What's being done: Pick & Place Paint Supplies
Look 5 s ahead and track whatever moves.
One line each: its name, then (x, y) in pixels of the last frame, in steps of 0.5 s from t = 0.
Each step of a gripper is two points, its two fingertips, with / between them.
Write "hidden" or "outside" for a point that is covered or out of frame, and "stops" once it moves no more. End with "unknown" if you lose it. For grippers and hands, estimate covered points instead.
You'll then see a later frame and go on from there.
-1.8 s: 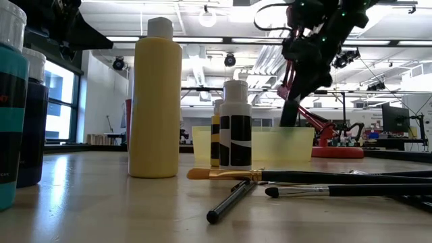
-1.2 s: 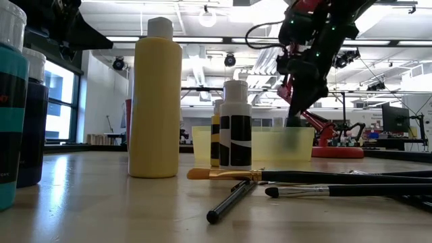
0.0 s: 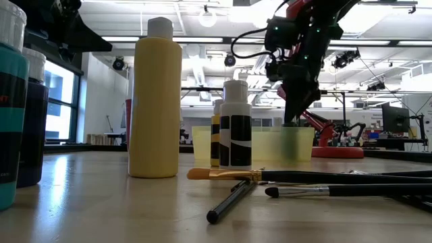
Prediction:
robot's left gripper: (114, 49)/(114, 49) (113, 49)/(113, 49) (113, 49)/(113, 49) (113, 49)/(113, 49) (113, 49)/(113, 49) (113, 49)/(113, 49) (113, 46)/(113, 46) (117, 22)/(117, 22) (138, 9)/(138, 9) (160, 22)/(160, 22) (193, 42)/(193, 42)
robot's right gripper: (287, 123)/(290, 125) (288, 124)/(291, 125) (288, 121)/(292, 124) (290, 106)/(294, 110) (303, 74)/(307, 82) (309, 47)/(313, 62) (317, 28)/(321, 48) (298, 35)/(298, 36) (293, 23)/(293, 23) (297, 15)/(297, 15) (297, 16)/(297, 17)

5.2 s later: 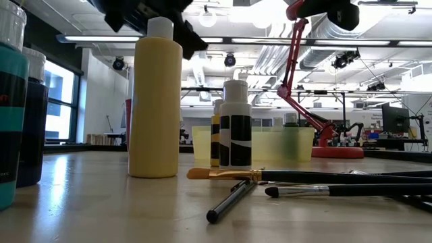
robot's left gripper: (207, 48)/(206, 48) (221, 64)/(214, 58) (223, 76)/(212, 73) (226, 95)/(215, 93) (224, 96)/(213, 93) (225, 102)/(214, 99) (227, 106)/(216, 104) (231, 106)/(221, 103) (229, 106)/(219, 102) (230, 112)/(220, 109) (234, 117)/(226, 113)
robot's right gripper: (297, 17)/(298, 17) (298, 22)/(298, 22) (300, 24)/(300, 24) (301, 25)/(301, 26) (302, 28)/(303, 28) (303, 28)/(303, 28) (303, 28)/(303, 29) stops

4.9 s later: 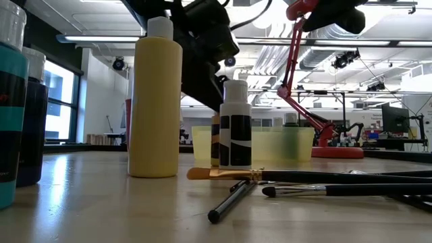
small yellow paint bottle: (221, 134) (222, 134) (222, 134) (222, 134) (222, 134) (222, 133) (224, 127) (229, 114) (235, 78) (226, 89) (217, 115)
robot's left gripper: (235, 117)/(226, 113) (234, 117)/(226, 113) (233, 117)/(226, 113) (234, 117)/(228, 112) (233, 118)/(228, 113) (233, 117)/(228, 113) (233, 117)/(229, 113) (242, 97)/(239, 94) (249, 49)/(250, 46) (231, 76)/(233, 73) (221, 104)/(223, 102)

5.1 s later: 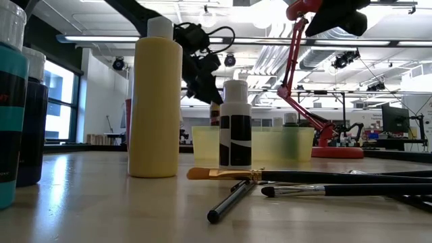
small yellow paint bottle: (215, 120) (215, 128) (216, 134) (217, 137) stops
robot's left gripper: (220, 106)/(222, 104) (218, 111)/(221, 110) (221, 122)/(224, 120) (221, 125)/(224, 124) (221, 124)/(225, 123) (221, 124)/(225, 123) (223, 122)/(230, 119) (236, 93)/(244, 86) (243, 79)/(249, 68) (249, 41)/(252, 35) (227, 5)/outside

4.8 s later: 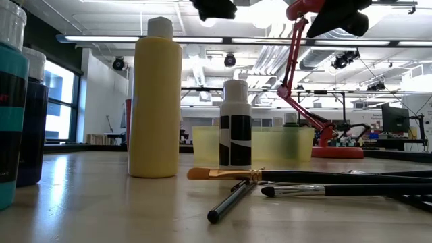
robot's left gripper: (234, 15)/(235, 10) outside outside outside outside outside outside outside outside (169, 20)/outside (178, 35)/(143, 15)

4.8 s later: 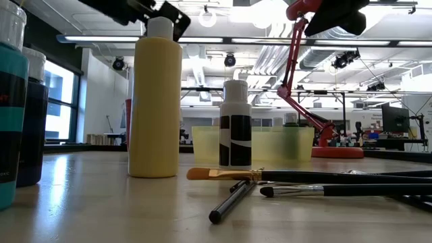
large pale yellow paint bottle: (156, 100) (155, 100) (155, 100) (155, 100) (156, 100) (161, 101) (159, 100) (183, 47) (210, 3) (225, 27) (240, 51)
robot's left gripper: (166, 41)/(129, 21) (179, 40)/(144, 19) (182, 50)/(146, 26) (181, 49)/(146, 25) (177, 46)/(153, 29) (182, 48)/(165, 36) (181, 46)/(167, 34) (200, 4)/outside outside outside (238, 33)/(241, 28)
robot's right gripper: (306, 35)/(306, 35) (309, 37)/(309, 37) (309, 37)/(309, 37) (309, 37)/(310, 38) (309, 37)/(310, 38) (309, 37)/(310, 38) (309, 37)/(310, 38) (311, 37)/(311, 37) (314, 35)/(314, 35) (317, 33)/(317, 34) (319, 26)/(319, 26)

